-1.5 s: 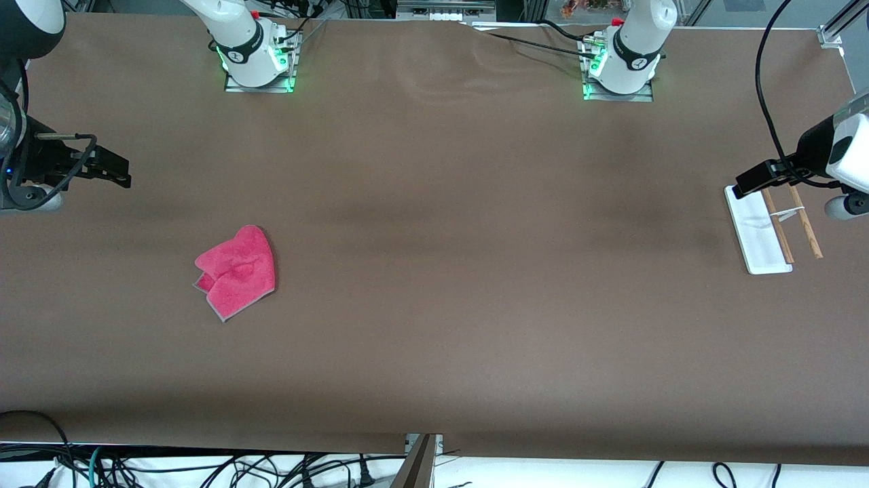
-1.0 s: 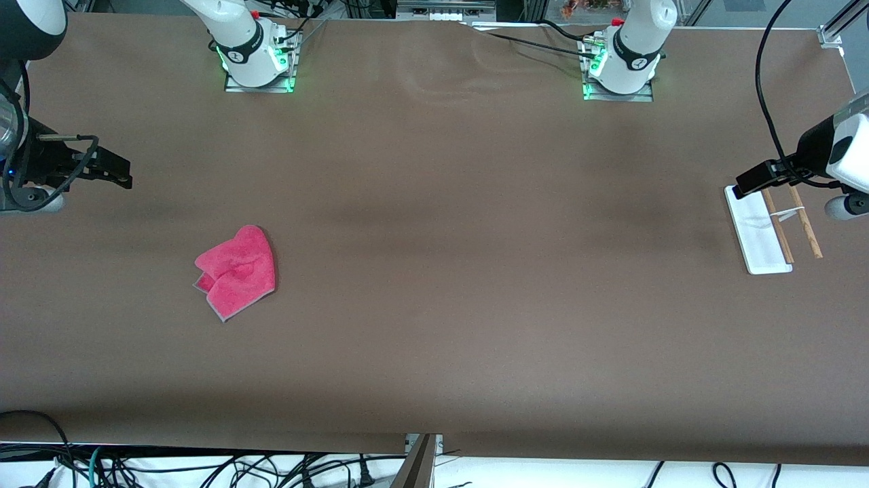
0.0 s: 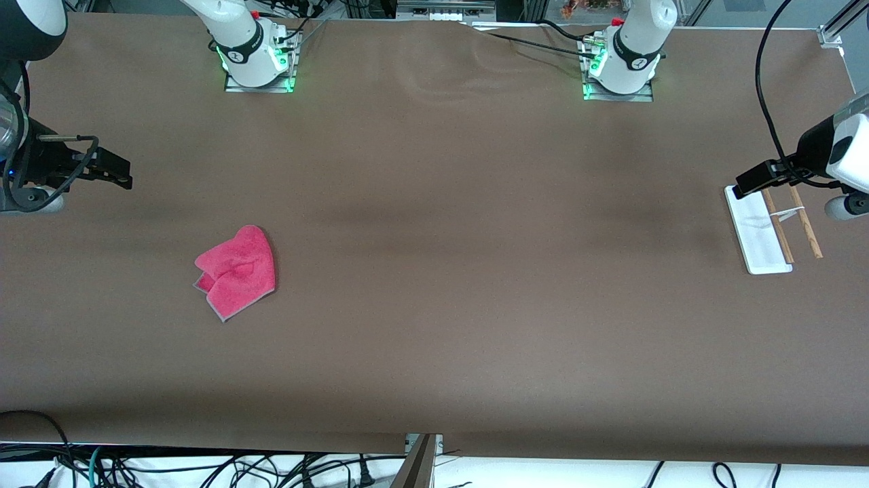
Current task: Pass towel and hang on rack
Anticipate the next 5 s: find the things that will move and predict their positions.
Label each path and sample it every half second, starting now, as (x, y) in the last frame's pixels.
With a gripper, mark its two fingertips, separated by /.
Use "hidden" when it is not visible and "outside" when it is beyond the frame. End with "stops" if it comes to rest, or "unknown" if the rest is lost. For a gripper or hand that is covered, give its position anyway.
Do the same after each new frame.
pink and gray towel: (238, 272) (238, 272) (238, 272) (238, 272) (238, 272) (238, 272) (238, 272) (238, 272) (244, 274) (281, 284) (347, 274)
robot's right gripper: (70, 186)/(127, 184) (70, 186)/(127, 184) (76, 200)/(132, 198) (115, 260)/(162, 254) (168, 278)/(207, 273) (190, 292)/(226, 288) (206, 303)/(240, 298) (221, 307)/(235, 305) (222, 311)/(223, 311) (237, 300)/(238, 299) (337, 266)/(338, 266)

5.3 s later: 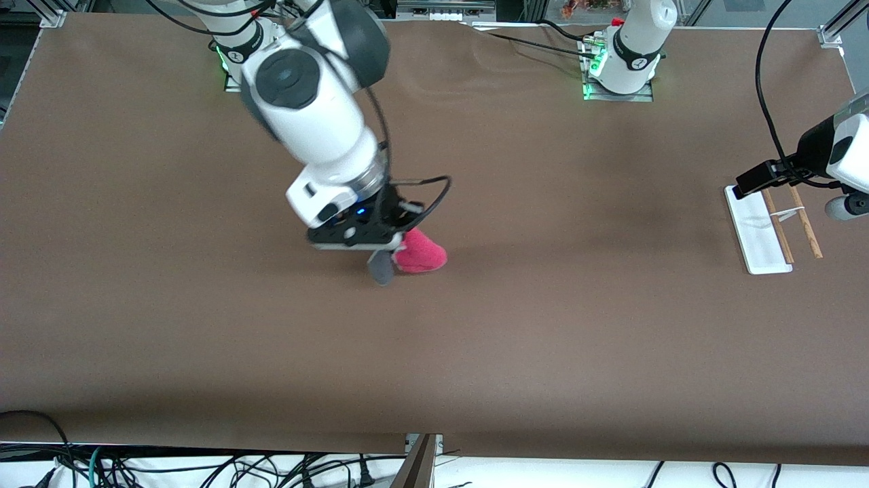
pink and gray towel: (409, 253) (463, 222) (467, 220) (472, 218) stops
robot's left gripper: (736, 193)/(784, 181) (736, 193)/(784, 181) (736, 193)/(784, 181) (736, 193)/(784, 181) (733, 193)/(781, 181) (715, 190)/(764, 180) (646, 200)/(692, 198) (584, 218)/(620, 230) (524, 208)/(552, 234) (495, 188)/(517, 220) (486, 187)/(508, 219)
robot's right gripper: (399, 237)/(400, 237) (460, 209)/(461, 209) (473, 199)/(474, 199) (478, 196)/(479, 196) (483, 199)/(484, 199) stops

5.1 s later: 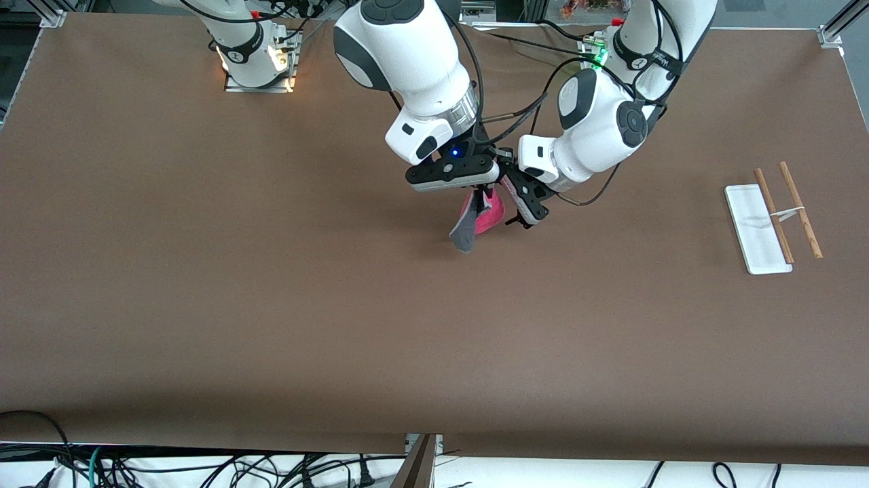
pink and gray towel: (477, 216) (477, 216) (478, 218) (488, 228) (537, 243) (619, 258) (731, 245) (765, 233) (787, 221) stops
robot's left gripper: (486, 187)/(507, 220) (487, 196)/(500, 216) (493, 207)/(494, 208) (496, 209)/(497, 210) (541, 231)/(542, 232) (632, 236)/(633, 237) (752, 220)/(753, 221) (798, 203)/(798, 204) (818, 195)/(819, 196) (813, 197)/(814, 198) (818, 194)/(828, 211)
robot's right gripper: (487, 196)/(488, 196) (487, 196)/(488, 196) (487, 196)/(488, 196) (466, 200)/(493, 197) (340, 229)/(392, 223) (191, 262)/(250, 260) (85, 272)/(147, 275) (71, 226)/(125, 227) (57, 193)/(115, 194) (48, 181)/(106, 182) (52, 184)/(109, 185)

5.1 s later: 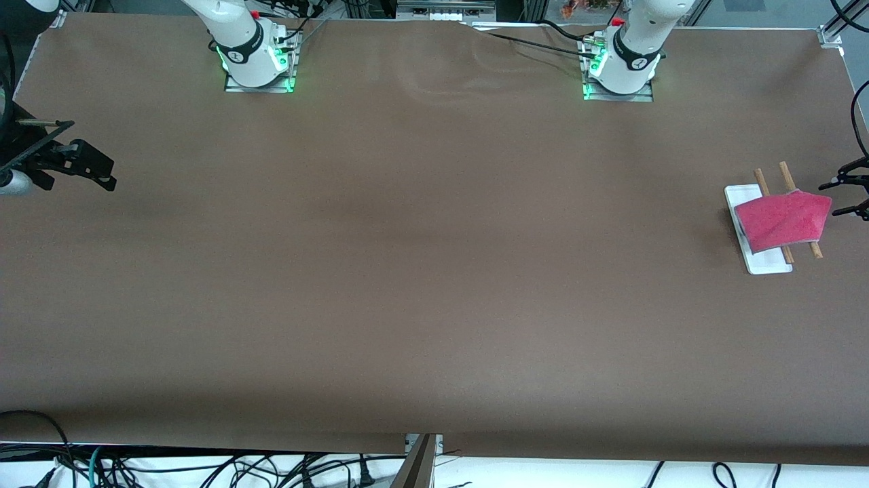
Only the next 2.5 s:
robot's left gripper: (821, 190)/(834, 213) outside outside (833, 236)/(868, 273) (797, 230)/(838, 263) (758, 206)/(806, 231)

